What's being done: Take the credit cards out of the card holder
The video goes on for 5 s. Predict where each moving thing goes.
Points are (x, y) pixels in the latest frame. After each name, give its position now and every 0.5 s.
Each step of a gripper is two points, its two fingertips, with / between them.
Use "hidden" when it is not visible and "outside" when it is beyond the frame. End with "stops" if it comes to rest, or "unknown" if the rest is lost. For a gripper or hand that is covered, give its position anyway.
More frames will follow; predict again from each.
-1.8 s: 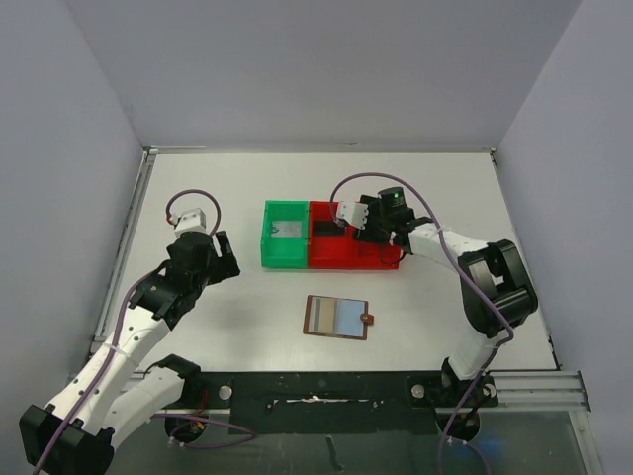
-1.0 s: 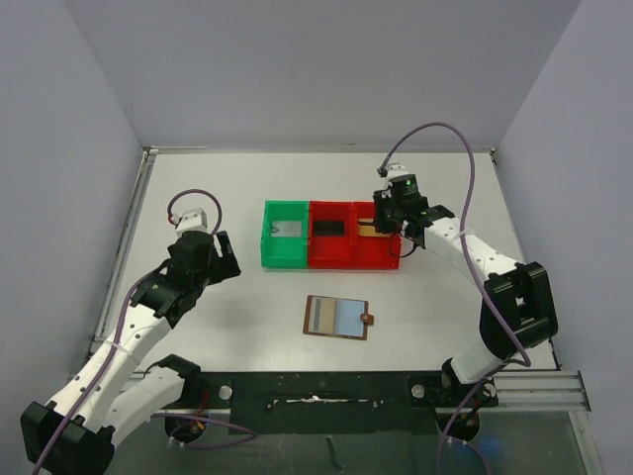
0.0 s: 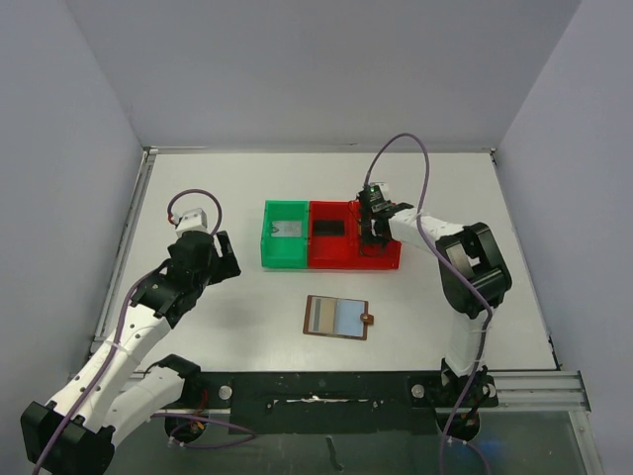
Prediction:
robot's left gripper: (208, 266)/(235, 259) (208, 266)/(235, 259) (208, 266)/(235, 259) (207, 265)/(233, 258) (204, 265)/(230, 257) (204, 265)/(230, 258) (204, 266)/(231, 259) (204, 266)/(231, 259) (214, 269)/(240, 262) (275, 303)/(291, 301) (301, 322)/(312, 321)
robot's right gripper: (369, 240)/(371, 240) (371, 231)/(372, 231) (360, 222)/(378, 223) (328, 258)/(354, 257) (314, 290)/(339, 290) (310, 307)/(336, 306) (311, 307)/(329, 307) (308, 307)/(326, 307) (312, 306)/(328, 308) (307, 303)/(322, 305) (307, 302)/(321, 305)

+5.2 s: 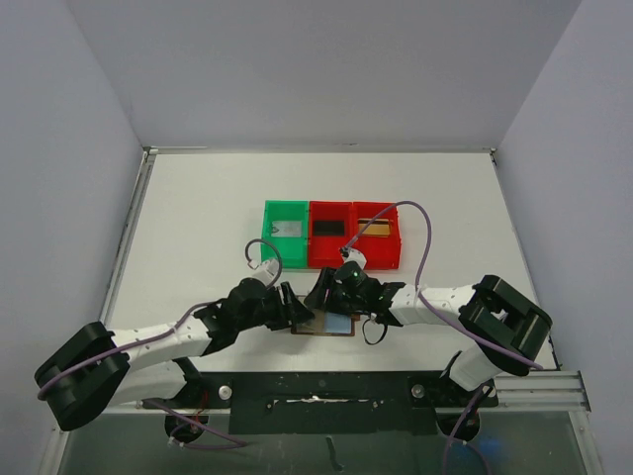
gold card with black stripe: (315, 315) (320, 315) (333, 317) (334, 316) (334, 316) (334, 317) (334, 317) (332, 316) (327, 315) stops
robot's left gripper: (304, 317)/(314, 316) (313, 316)/(321, 315) (336, 316)/(345, 316) (323, 307)/(332, 307) (317, 314)/(326, 314) (322, 315)/(331, 314) (327, 318)/(331, 317) (327, 317)/(327, 317) stops
robot's right gripper: (307, 302)/(321, 305) (306, 298)/(326, 303) (337, 280)/(357, 288) (344, 294)/(349, 296) (339, 314)/(343, 315) stops

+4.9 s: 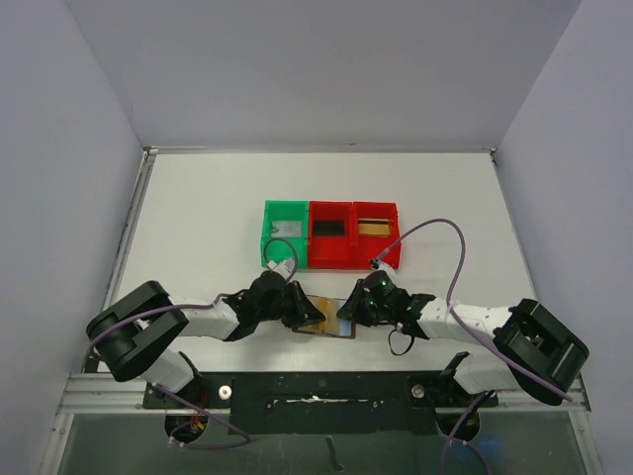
gold card with black stripe: (327, 316) (313, 307) (312, 289) (316, 285) (321, 284) (324, 286) (324, 286) (327, 283) (351, 261) (368, 242) (368, 232)
robot's left gripper: (325, 317)/(325, 317) (309, 309)/(309, 309) (307, 293)/(307, 293) (310, 288)/(310, 288) (318, 289)/(318, 289) (317, 290)/(317, 290) (318, 291)/(318, 291) (317, 291)/(321, 291) (287, 281)/(306, 281) (244, 265)/(271, 266) (223, 260)/(250, 259)
robot's right gripper: (339, 315)/(341, 316) (333, 294)/(353, 300) (343, 267)/(365, 271) (333, 273)/(345, 271) (328, 278)/(330, 278) (328, 284)/(328, 284) (328, 287)/(328, 287) (327, 285)/(327, 285) (344, 264)/(344, 264) (380, 247)/(380, 247) (389, 233)/(389, 233)

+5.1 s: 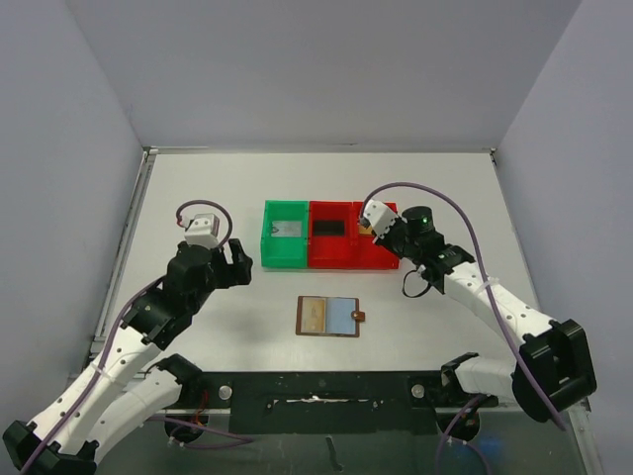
robot's left gripper: (223, 260)/(250, 259) (223, 260)/(251, 261) (224, 260)/(252, 261) (224, 260)/(252, 261) (224, 261)/(253, 262) (225, 261)/(253, 262) (228, 263)/(256, 264) (232, 264)/(259, 266) (238, 269)/(264, 271) (266, 289)/(286, 287) (289, 303)/(304, 302)
robot's right gripper: (388, 233)/(388, 233) (380, 223)/(380, 223) (377, 221)/(377, 221) (377, 223)/(377, 223) (376, 231)/(378, 222) (374, 234)/(377, 221) (370, 201)/(395, 182) (349, 244)/(370, 244) (314, 298)/(331, 303) (315, 306)/(321, 309) (324, 311)/(330, 313)

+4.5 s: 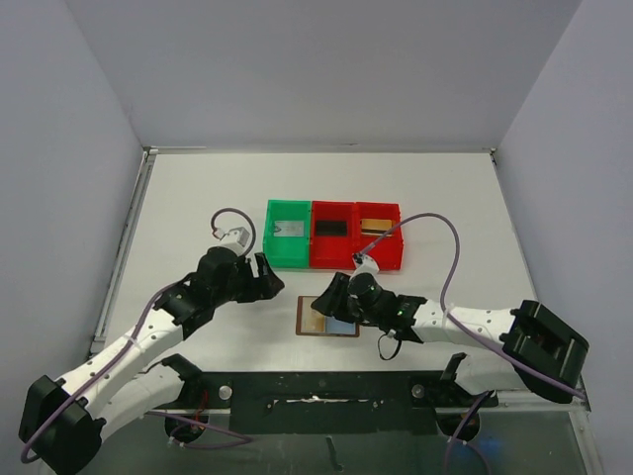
plain gold card: (314, 316) (314, 316) (315, 316) (316, 315) (318, 315) (318, 315) (318, 314) (322, 313) stops
robot's left gripper: (262, 286)/(283, 284) (287, 301)/(302, 300) (303, 313)/(311, 313) (309, 319)/(312, 319) (308, 319)/(310, 319) (307, 319)/(309, 319) (306, 320)/(307, 320) (306, 320)/(306, 320) (306, 320)/(307, 319) (310, 312)/(316, 312) (312, 320)/(314, 319)
robot's right gripper: (313, 305)/(322, 307) (324, 311)/(329, 313) (325, 311)/(331, 314) (320, 312)/(325, 315) (321, 311)/(326, 314) (323, 313)/(324, 314) (324, 313)/(324, 313) (329, 310)/(329, 310) (336, 310)/(336, 310) (335, 315)/(335, 315) (328, 315)/(328, 315)

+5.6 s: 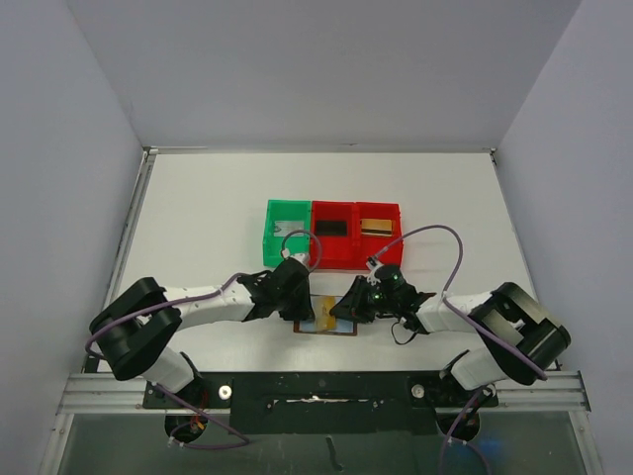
plain gold card: (325, 313) (331, 308) (337, 303) (363, 275) (380, 252) (382, 225) (377, 220) hidden hidden hidden hidden
robot's left gripper: (313, 317)/(314, 317) (314, 317)/(315, 317) (312, 317)/(312, 317) (302, 307)/(311, 307) (268, 280)/(290, 278) (233, 265)/(261, 265) (224, 264)/(252, 264) stops
robot's right gripper: (330, 313)/(332, 314) (326, 313)/(326, 313) (338, 304)/(338, 304) (364, 277)/(364, 277) (382, 257)/(382, 257) (391, 226)/(391, 226) (381, 221)/(381, 221) (380, 225)/(380, 225) (377, 223)/(378, 222) (378, 227)/(380, 220) (378, 227)/(381, 216)

